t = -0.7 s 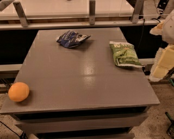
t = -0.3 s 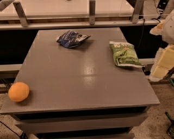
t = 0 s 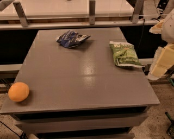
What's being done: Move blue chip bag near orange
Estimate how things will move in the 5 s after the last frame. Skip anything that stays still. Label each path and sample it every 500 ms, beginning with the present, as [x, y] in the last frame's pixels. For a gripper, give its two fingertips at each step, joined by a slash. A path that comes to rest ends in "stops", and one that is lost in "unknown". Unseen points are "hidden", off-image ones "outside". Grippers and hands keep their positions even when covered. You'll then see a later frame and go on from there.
robot gripper: [150, 31]/[149, 78] [137, 26]/[133, 67] [125, 23]/[120, 62] [113, 21]/[109, 58] [102, 20]/[97, 55] [89, 20]/[88, 55] [84, 23]/[82, 54] [81, 26]/[79, 54] [79, 34]/[77, 50] [77, 41]/[77, 47] [77, 42]/[77, 47]

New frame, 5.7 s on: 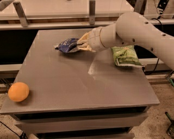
blue chip bag: [70, 45] [59, 52] [48, 59] [42, 63] [36, 65] [34, 65] [32, 66] [31, 68] [33, 69] [35, 70] [35, 70]
robot gripper: [77, 43]/[77, 47] [68, 49]/[69, 53] [59, 55]/[60, 60] [53, 59]/[55, 64] [48, 62]/[50, 66] [46, 61]/[48, 67] [44, 63]/[46, 68] [44, 64]/[46, 69] [42, 61]/[47, 75] [41, 54]/[52, 81] [44, 43]/[62, 87]

